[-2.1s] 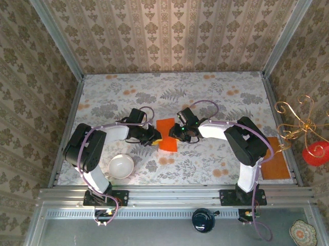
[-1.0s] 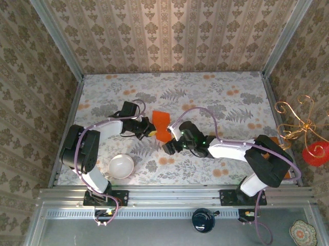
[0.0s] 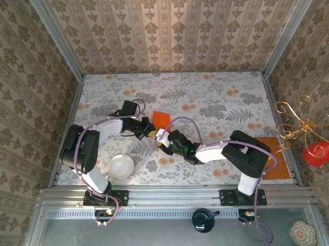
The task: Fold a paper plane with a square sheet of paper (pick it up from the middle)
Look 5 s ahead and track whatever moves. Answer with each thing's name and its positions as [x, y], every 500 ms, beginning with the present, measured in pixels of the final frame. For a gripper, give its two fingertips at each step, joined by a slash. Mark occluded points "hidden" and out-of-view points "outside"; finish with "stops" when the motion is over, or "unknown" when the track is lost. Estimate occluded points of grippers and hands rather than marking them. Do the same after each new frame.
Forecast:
orange paper sheet: [162, 127] [162, 127] [161, 130] [160, 134] [161, 135] [162, 135] [162, 136] stops
robot's left gripper: [156, 132]/[156, 132] [157, 132]/[157, 132] [147, 129]/[150, 125] [157, 129]/[159, 127] [161, 133]/[163, 132] [162, 133]/[163, 132] [163, 133]/[164, 132] [163, 132]/[165, 132] [156, 127]/[158, 126] [155, 137]/[156, 136] [161, 139]/[162, 139]
robot's right gripper: [161, 141]/[165, 135] [160, 139]/[163, 135] [160, 140]/[161, 140] [162, 147]/[162, 147] [164, 145]/[164, 145] [167, 141]/[167, 141] [168, 142]/[169, 142] [168, 141]/[169, 141] [168, 142]/[169, 142] [167, 145]/[167, 144] [167, 145]/[167, 145]

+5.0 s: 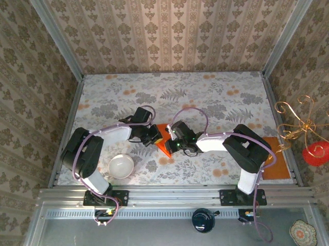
robot's left gripper: [161, 139]/[162, 139] [159, 142]/[160, 141] stops
robot's right gripper: [167, 145]/[167, 145] [167, 145]/[167, 145] [166, 145]/[167, 145] [166, 145]/[167, 144] [165, 143]/[170, 142] [171, 136]/[176, 136] [165, 144]/[165, 144] [163, 145]/[164, 145] [164, 147]/[165, 147] [166, 148]/[166, 148] [170, 150]/[170, 150]

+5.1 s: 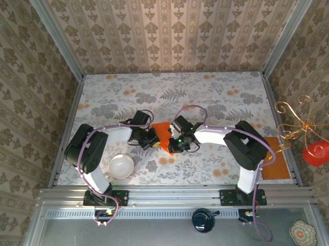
robot's left gripper: [158, 143]/[159, 143] [158, 143]/[159, 143] [158, 143]/[159, 143] [158, 143]/[159, 143] [158, 143]/[159, 142] [158, 142]/[159, 141] [163, 140]/[163, 140] [165, 144]/[165, 144] [151, 135]/[152, 135] [147, 126]/[149, 125] [153, 138]/[156, 135]
robot's right gripper: [171, 151]/[171, 151] [178, 153]/[178, 153] [164, 147]/[165, 147] [167, 151]/[168, 151] [176, 155]/[176, 155] [169, 150]/[170, 150] [169, 150]/[170, 150] [169, 150]/[170, 150] [170, 150]/[171, 150] [166, 142]/[169, 143] [167, 140]/[171, 141]

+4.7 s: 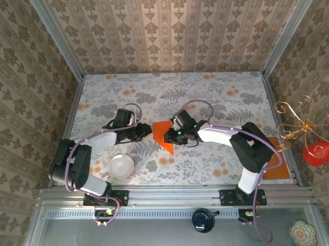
robot's left gripper: [149, 134]/[152, 131] [153, 140]/[156, 138] [154, 140]/[157, 137] [156, 137]/[158, 135] [158, 134]/[160, 132] [159, 133]/[160, 132] [160, 128]/[160, 128] [160, 129]/[160, 128] [160, 129]/[160, 129] [159, 129]/[160, 129] [157, 129]/[158, 128]
robot's right gripper: [165, 140]/[169, 140] [167, 140]/[171, 141] [167, 140]/[171, 141] [168, 139]/[171, 140] [168, 139]/[171, 140] [168, 139]/[171, 140] [171, 130]/[177, 130] [164, 140]/[171, 136] [166, 140]/[172, 137] stops

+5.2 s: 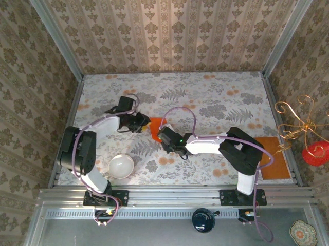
orange paper sheet: [159, 132] [156, 134] [156, 134] [159, 135] [160, 135] [160, 135] [160, 135] [160, 137] [157, 141] [159, 136] [160, 135]
robot's left gripper: [147, 127]/[150, 123] [136, 130]/[140, 125] [139, 135]/[144, 129] [146, 136]/[153, 129] [155, 133]/[156, 131] [155, 131]/[156, 130] [155, 132]/[156, 131] [152, 133]/[154, 130] [134, 126]/[138, 121] [143, 133]/[148, 128] [156, 135]/[161, 131]
robot's right gripper: [169, 141]/[171, 140] [164, 144]/[166, 143] [164, 144]/[166, 143] [166, 144]/[168, 143] [167, 144]/[169, 143] [165, 143]/[171, 138] [164, 141]/[169, 136] [164, 141]/[166, 139] [163, 146]/[164, 145] [163, 141]/[164, 140] [164, 139]/[165, 139]

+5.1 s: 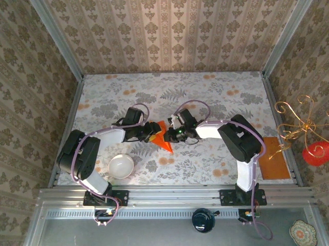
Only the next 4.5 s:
robot's right gripper: [164, 139]/[165, 139] [163, 137]/[164, 137] [164, 138]/[165, 138] [165, 138]/[169, 139] [169, 137]/[174, 137] [168, 142]/[172, 142] [168, 141]/[173, 141] [165, 140]/[168, 140] stops

